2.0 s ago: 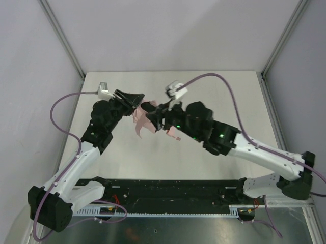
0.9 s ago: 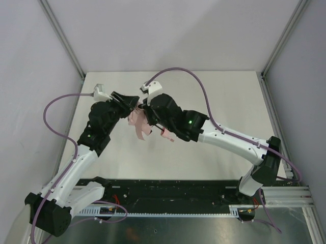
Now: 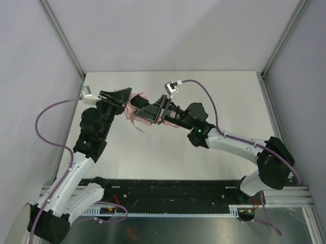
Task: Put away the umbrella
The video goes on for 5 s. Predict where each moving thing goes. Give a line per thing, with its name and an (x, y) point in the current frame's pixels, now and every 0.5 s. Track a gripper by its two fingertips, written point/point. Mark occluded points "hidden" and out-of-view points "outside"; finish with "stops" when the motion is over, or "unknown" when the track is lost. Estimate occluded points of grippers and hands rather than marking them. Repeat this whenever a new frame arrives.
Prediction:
pink and black folding umbrella: (143, 109) (137, 104) (137, 95) (138, 93) (140, 95) (140, 96) (142, 104) (147, 131) (144, 141) (144, 147) (145, 156)
robot's left gripper: (127, 92)/(129, 87) (120, 88)/(122, 83) (119, 78)/(118, 73) (123, 77)/(120, 72) (127, 80)/(124, 75) (129, 81)/(125, 75) (134, 85)/(130, 79) (141, 117)/(142, 111) (135, 127)/(138, 121) (135, 132)/(139, 126) (135, 143)/(141, 138)
robot's right gripper: (134, 111)/(134, 111) (147, 129)/(149, 127) (183, 125)/(189, 129) (151, 122)/(150, 135) (138, 115)/(136, 126) (135, 119)/(133, 125) (138, 112)/(138, 112) (154, 109)/(154, 109) (150, 120)/(150, 120) (145, 130)/(145, 130) (141, 145)/(141, 145)

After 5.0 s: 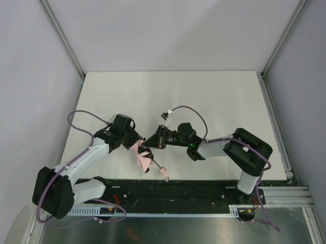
pink and black folding umbrella: (145, 157) (142, 163) (144, 163) (145, 161) (143, 161) (144, 160) (137, 144) (145, 142) (152, 152) (155, 150) (155, 150)
robot's left gripper: (136, 143)/(141, 137) (132, 151)/(138, 146) (138, 148)/(143, 143) (140, 145)/(144, 141) (138, 145)/(142, 140) (136, 145)/(141, 140) (130, 130)/(135, 125) (139, 118)/(146, 118) (153, 139)/(159, 140) (158, 134)/(162, 137) (158, 135)/(162, 137)
robot's right gripper: (141, 144)/(141, 144) (137, 155)/(137, 155) (137, 154)/(137, 154) (134, 154)/(134, 154) (132, 155)/(132, 155) (139, 170)/(139, 170) (141, 152)/(145, 145) (173, 137)/(179, 132) (173, 147)/(179, 142) (159, 164)/(163, 153) (154, 156)/(161, 147)

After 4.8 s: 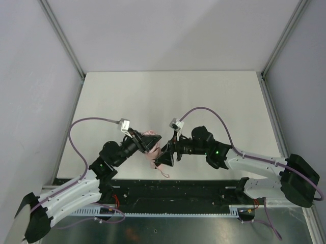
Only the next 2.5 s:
pink and black folding umbrella: (154, 150) (158, 151) (157, 148) (183, 115) (197, 93) (202, 86)
robot's left gripper: (157, 134)/(161, 136) (160, 135)/(163, 136) (153, 123)/(158, 122) (138, 123)/(143, 119) (142, 130)/(146, 128) (142, 131)/(146, 130)
robot's right gripper: (155, 159)/(161, 149) (151, 154)/(156, 147) (152, 148)/(155, 145) (178, 116)/(183, 116) (201, 83)/(205, 86) (199, 82)/(209, 87)

